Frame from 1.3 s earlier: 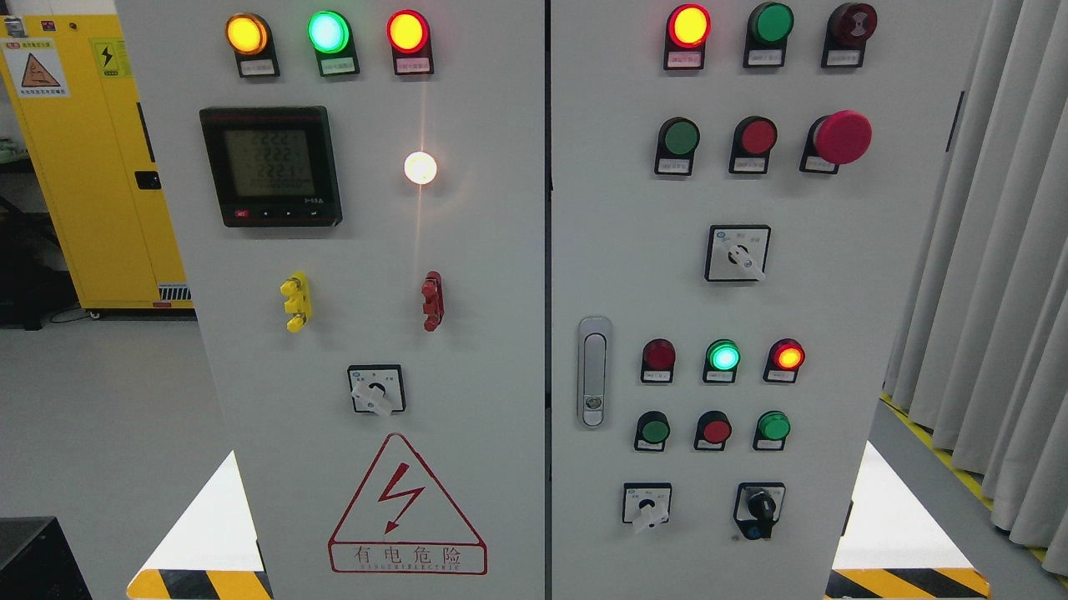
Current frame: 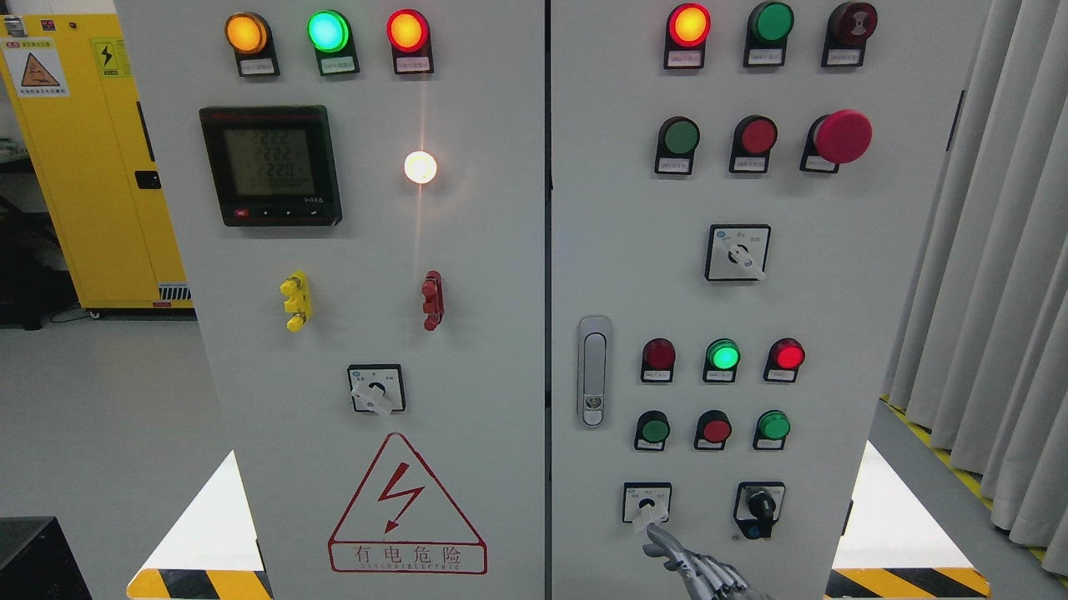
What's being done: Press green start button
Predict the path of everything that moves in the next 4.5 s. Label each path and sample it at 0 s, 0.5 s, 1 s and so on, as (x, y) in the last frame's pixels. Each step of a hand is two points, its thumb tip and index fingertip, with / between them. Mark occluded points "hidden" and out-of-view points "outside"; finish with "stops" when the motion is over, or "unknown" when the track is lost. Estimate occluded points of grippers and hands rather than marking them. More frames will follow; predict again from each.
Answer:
robot hand: (657, 598)/(647, 527) (664, 569)/(658, 485) (671, 539)/(669, 442) (663, 533)/(661, 439) (658, 528)/(656, 438) (655, 527)/(654, 437) (653, 528)/(654, 437) (648, 522)/(656, 427) (641, 537)/(676, 436) (659, 577)/(695, 475)

